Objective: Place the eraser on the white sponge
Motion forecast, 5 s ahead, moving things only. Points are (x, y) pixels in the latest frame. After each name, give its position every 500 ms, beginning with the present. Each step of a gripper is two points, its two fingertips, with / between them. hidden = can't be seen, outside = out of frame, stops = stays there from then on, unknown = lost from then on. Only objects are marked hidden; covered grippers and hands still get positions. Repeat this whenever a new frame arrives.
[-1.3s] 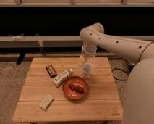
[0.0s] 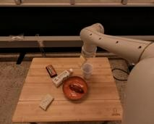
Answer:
robot's right gripper: (80, 66)/(92, 57) (80, 66)/(92, 57) (80, 66)/(92, 57) (79, 68)/(90, 58) (64, 71)/(74, 60) (53, 76)/(62, 65) (49, 78)/(58, 67) (47, 79)/(56, 68) (46, 80)/(54, 69) (46, 79)/(53, 70) (50, 76)/(52, 73)

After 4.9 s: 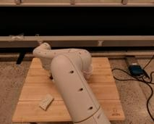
black and orange eraser: (52, 73) (53, 73) (54, 75) (55, 83) (52, 93) (52, 95) (51, 96) (48, 98) (45, 99) (43, 100) (44, 99)
robot's right gripper: (49, 76)/(52, 72) (52, 72)/(52, 71) (57, 74)/(57, 73) (58, 82)/(58, 81) (54, 92)/(54, 91) (54, 94)/(54, 93) (53, 96)/(53, 95) (50, 98)/(51, 97) (47, 99)/(47, 98) (44, 102)/(46, 97) (43, 106)/(48, 91)

